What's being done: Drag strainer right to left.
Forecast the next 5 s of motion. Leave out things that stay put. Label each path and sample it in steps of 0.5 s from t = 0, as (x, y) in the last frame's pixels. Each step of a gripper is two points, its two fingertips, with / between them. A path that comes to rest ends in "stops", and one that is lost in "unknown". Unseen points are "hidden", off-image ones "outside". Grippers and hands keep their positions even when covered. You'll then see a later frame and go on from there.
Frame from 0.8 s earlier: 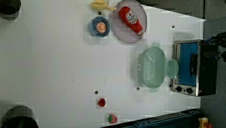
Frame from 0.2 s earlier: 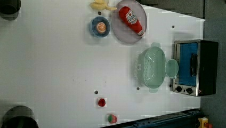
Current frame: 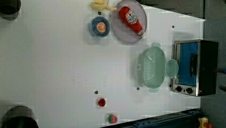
green strainer: (151, 68) (151, 68) (151, 67) (150, 67) (146, 67) (138, 68) (133, 69) (119, 68) (107, 69) (97, 69) (89, 68)
black robot gripper: (215, 70)/(219, 88) (156, 66)/(161, 80) (144, 62)/(146, 76) (143, 61)/(145, 76) (139, 60)/(140, 77) (131, 61)/(133, 79) (124, 60)/(125, 78) (107, 60)/(109, 78) (93, 61)/(95, 79) (81, 61)/(83, 79) (73, 60)/(74, 78)

